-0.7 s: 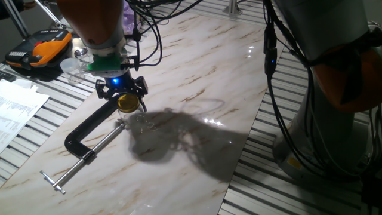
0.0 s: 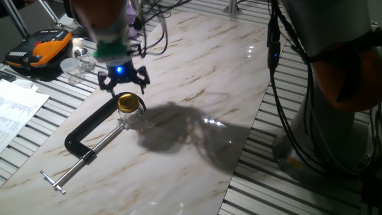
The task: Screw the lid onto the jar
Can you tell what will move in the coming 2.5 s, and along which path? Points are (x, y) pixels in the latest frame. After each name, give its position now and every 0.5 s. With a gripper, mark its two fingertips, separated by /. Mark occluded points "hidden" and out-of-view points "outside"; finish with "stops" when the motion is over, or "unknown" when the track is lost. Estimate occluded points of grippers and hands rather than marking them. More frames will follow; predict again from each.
gripper: (115, 96)/(141, 93) (119, 91)/(138, 87) (124, 86)/(132, 84) (128, 84)/(128, 84) (129, 79)/(129, 79) (132, 76)/(132, 76)

